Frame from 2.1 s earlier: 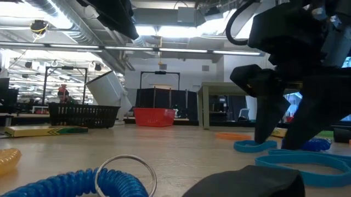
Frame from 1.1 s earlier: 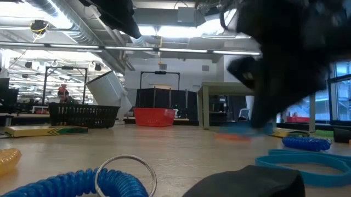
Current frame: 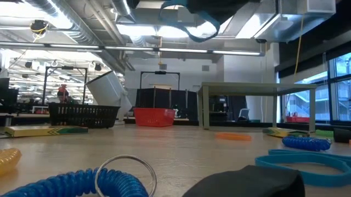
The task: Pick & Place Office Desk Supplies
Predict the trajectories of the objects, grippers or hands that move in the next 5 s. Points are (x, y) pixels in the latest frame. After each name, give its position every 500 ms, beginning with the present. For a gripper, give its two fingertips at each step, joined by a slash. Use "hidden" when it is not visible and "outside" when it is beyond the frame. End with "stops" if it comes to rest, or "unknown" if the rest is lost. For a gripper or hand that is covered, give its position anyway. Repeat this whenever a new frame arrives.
teal rubber wristband: (190, 20) (186, 23) (180, 19) hidden hidden (91, 86) (89, 93) hidden hidden hidden hidden
blue coil keychain: (307, 144) (307, 144) (307, 144) (307, 144) (307, 144) (307, 144) (307, 144) (307, 144) (307, 144) (314, 144) (315, 144)
robot's left gripper: outside outside (174, 10)/(161, 12) (162, 3)/(162, 3) (155, 43)/(155, 43) (101, 79)/(100, 79) (89, 93)/(89, 93) (87, 94)/(88, 95) (99, 81)/(102, 82) (125, 56)/(127, 48) (125, 54)/(127, 46)
robot's right gripper: (191, 8)/(190, 9) (185, 11)/(184, 12) (177, 3)/(176, 4) (177, 2)/(176, 6) outside (237, 22)/(232, 33) (262, 87)/(259, 91) (270, 106)/(270, 109) (274, 112)/(276, 118) (303, 144)/(295, 143) (307, 149)/(297, 145)

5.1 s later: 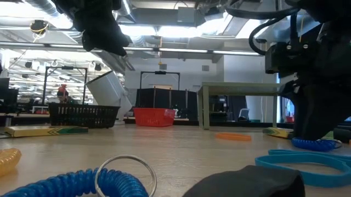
blue coil keychain: (315, 144) (278, 119) (213, 62) (188, 32) (186, 34) (172, 66) (158, 96) (154, 106) hidden hidden hidden
robot's left gripper: (125, 54)/(127, 46) (135, 51)/(137, 41) (175, 45)/(178, 31) (191, 34)/(195, 21) (193, 28)/(193, 27) (180, 74)/(181, 74) (154, 102)/(155, 102) (155, 105)/(158, 105) (171, 74)/(175, 69) (181, 44)/(182, 36) (182, 38)/(182, 29)
robot's right gripper: (305, 153)/(298, 150) (277, 125)/(276, 125) (202, 45)/(202, 45) (192, 28)/(192, 29) (191, 25)/(192, 27) (214, 5)/(214, 18) (216, 22)/(218, 36) (214, 35)/(217, 47) (224, 77)/(224, 86) (241, 139)/(232, 136) (239, 145)/(236, 144)

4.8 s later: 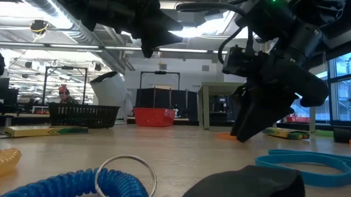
orange rubber wristband: (233, 136) (234, 137) (211, 92) (188, 47) (164, 19) (137, 59) (121, 79) hidden hidden hidden hidden
robot's left gripper: (182, 39)/(182, 29) (182, 38)/(181, 29) (164, 54)/(157, 49) (169, 14)/(158, 10) (167, 6)/(166, 6) (156, 57)/(156, 57) (110, 92)/(110, 92) (92, 109)/(92, 109) (91, 109)/(91, 109) (89, 110)/(89, 110) (100, 87)/(101, 86)
robot's right gripper: (240, 145)/(234, 142) (238, 143)/(238, 143) (203, 69)/(203, 69) (174, 5)/(174, 5) outside outside (245, 59)/(243, 67) (297, 109)/(297, 109) (313, 121)/(315, 120) (318, 122)/(323, 119) (328, 122)/(336, 119)

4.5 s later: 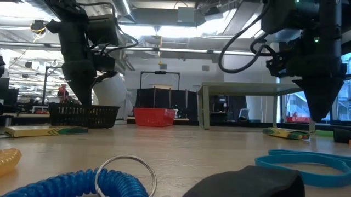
wide black band: (343, 135) (343, 135) (343, 135) (337, 132) (325, 126) (244, 67) (172, 7) (163, 2) (155, 15) (112, 64) (93, 90)
robot's left gripper: (89, 110)/(89, 110) (100, 87)/(101, 86) (110, 75)/(111, 72) (123, 65)/(123, 60) (128, 60)/(126, 55) (152, 25)/(146, 18) outside (177, 6)/(176, 3) (165, 23)/(165, 23) (102, 74)/(102, 74) (85, 100)/(85, 100)
robot's right gripper: (318, 122)/(323, 119) (328, 122)/(336, 119) (341, 136)/(350, 129) (344, 144)/(347, 138) (337, 131)/(337, 130) (233, 55)/(234, 56) outside outside outside/(188, 2) (241, 38)/(238, 45) (280, 88)/(278, 89)

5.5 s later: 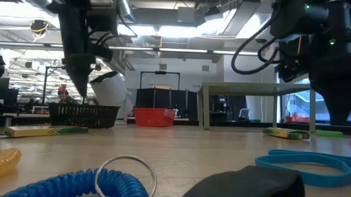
orange rubber wristband: (350, 143) (350, 143) (350, 143) (314, 114) (258, 68) (191, 11) (187, 4) (189, 5) (186, 5) (187, 4) (182, 9)
robot's left gripper: (83, 95)/(84, 96) (87, 89)/(89, 88) (87, 88)/(89, 87) (97, 86)/(99, 84) (131, 69)/(132, 65) (173, 2)/outside outside outside (181, 8)/outside (183, 5)/(185, 0) (180, 12)/(180, 12)
robot's right gripper: (344, 126)/(340, 124) outside outside outside (243, 51)/(243, 51) (197, 3)/(197, 3) outside outside outside outside outside

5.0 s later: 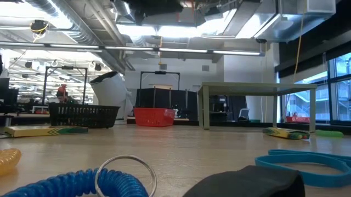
orange rubber wristband: (185, 6) (136, 45) (88, 83) hidden hidden hidden hidden hidden hidden hidden hidden
yellow and green crayon box: (286, 133) (286, 133) (286, 133) (286, 133) (286, 133) (286, 133) (288, 133) (285, 121) (270, 87) (256, 53) (241, 18)
robot's left gripper: (182, 9)/(182, 9) (118, 67)/(118, 67) (76, 97)/(76, 97) (72, 100)/(72, 101) (97, 76)/(97, 76) (101, 68)/(102, 67) (101, 67)/(101, 66) (102, 67)/(101, 66) (144, 52)/(137, 52) (203, 22)/(199, 28) (219, 22)/(216, 30)
robot's right gripper: outside (215, 27)/(216, 35) (249, 66)/(256, 71) (264, 93)/(280, 96) (266, 114)/(290, 122) (269, 132)/(291, 136) (273, 136)/(287, 138) (274, 125)/(281, 126) (243, 74)/(248, 83) (225, 33)/(228, 47) (223, 19)/(224, 33)

